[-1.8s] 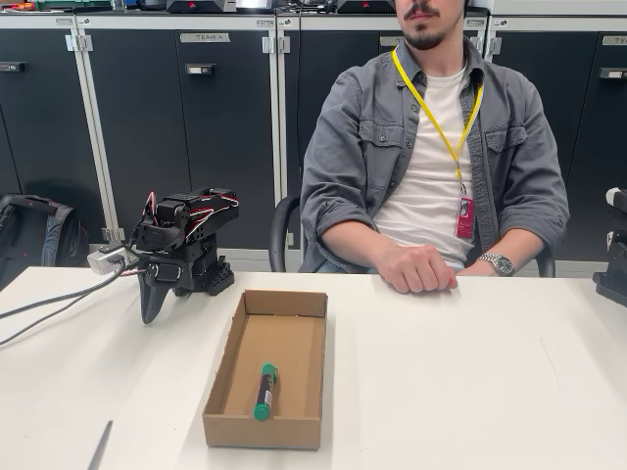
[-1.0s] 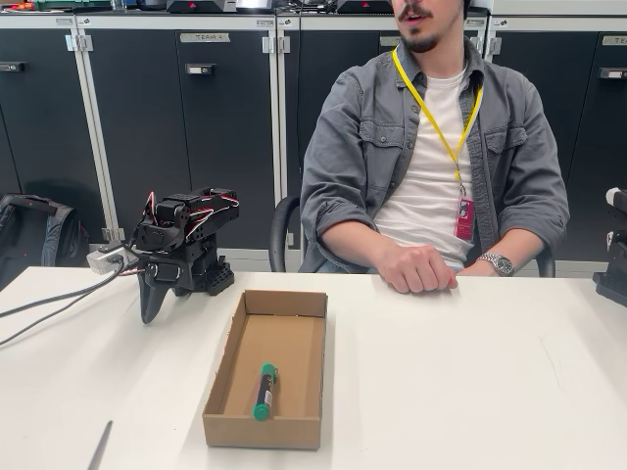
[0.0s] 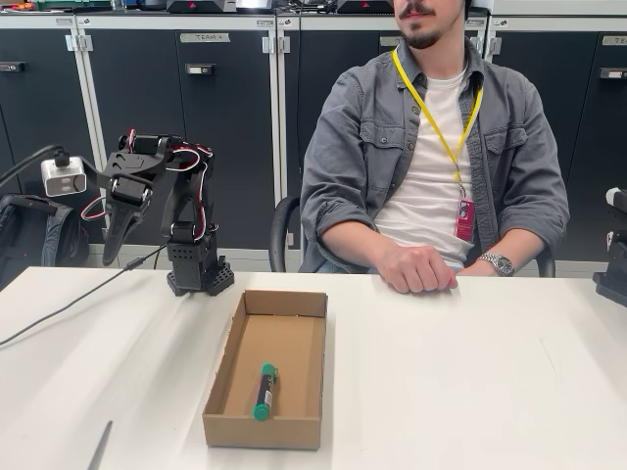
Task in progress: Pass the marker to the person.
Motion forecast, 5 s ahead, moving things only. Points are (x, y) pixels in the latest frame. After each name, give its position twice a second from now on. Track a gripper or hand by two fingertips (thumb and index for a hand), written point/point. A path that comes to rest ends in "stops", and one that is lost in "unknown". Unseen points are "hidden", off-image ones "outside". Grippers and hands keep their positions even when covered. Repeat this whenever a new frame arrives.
person's hand: (455, 284)/(442, 288) (473, 203)/(471, 227) (360, 150)/(439, 180) (353, 166)/(427, 200) (349, 173)/(417, 211) (349, 176)/(416, 214) (349, 179)/(414, 217) (348, 181)/(413, 219) (348, 182)/(411, 221) stops
gripper: (109, 266)/(109, 266) (181, 252)/(181, 251) (274, 300)/(274, 300) (291, 347)/(291, 347) (279, 359)/(279, 359) (272, 374)/(281, 372) (257, 388)/(282, 388) (261, 401)/(290, 398) (262, 404)/(286, 402) (261, 403)/(272, 402) (261, 403)/(269, 402)

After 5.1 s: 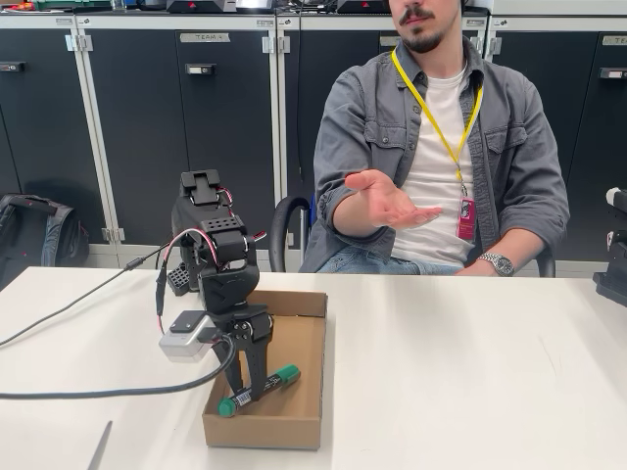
green-capped marker: (259, 391) (266, 342) (268, 264) (321, 185) (363, 125) (387, 149) (401, 168) (397, 187) (394, 199) (393, 201) (394, 219)
person's hand: (346, 181)/(408, 221) (346, 182)/(407, 222) (344, 184)/(400, 224) (332, 187)/(385, 228) (327, 190)/(380, 233) (329, 200)/(372, 240) (328, 210)/(370, 246) (332, 215)/(374, 250) (333, 218)/(374, 253) stops
gripper: (260, 401)/(269, 401) (267, 352)/(275, 352) (269, 269)/(276, 265) (327, 167)/(331, 157) (361, 133)/(362, 123) (386, 163)/(389, 155) (398, 176)/(401, 171) (391, 198)/(396, 194) (390, 207)/(395, 203) (389, 207)/(395, 203) (385, 212)/(405, 197)

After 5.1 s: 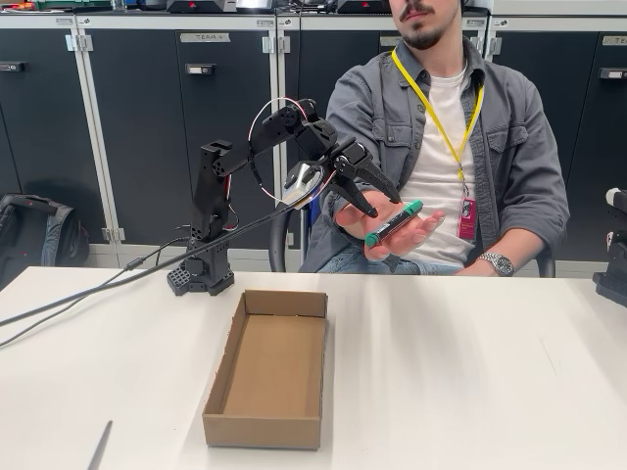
green-capped marker: (394, 223) (394, 225) (395, 226) (400, 238) (410, 267) (415, 291) stops
person's hand: (337, 218)/(374, 256) (340, 219)/(375, 257) (342, 219)/(376, 258) (366, 232)/(390, 268) (424, 264)/(426, 290) (446, 290)/(443, 316) stops
gripper: (383, 213)/(404, 198) (382, 208)/(400, 190) (381, 210)/(399, 193) (381, 206)/(398, 188) (382, 206)/(399, 187) (383, 206)/(399, 188) (382, 203)/(398, 184) (382, 205)/(397, 186) (381, 208)/(396, 191) stops

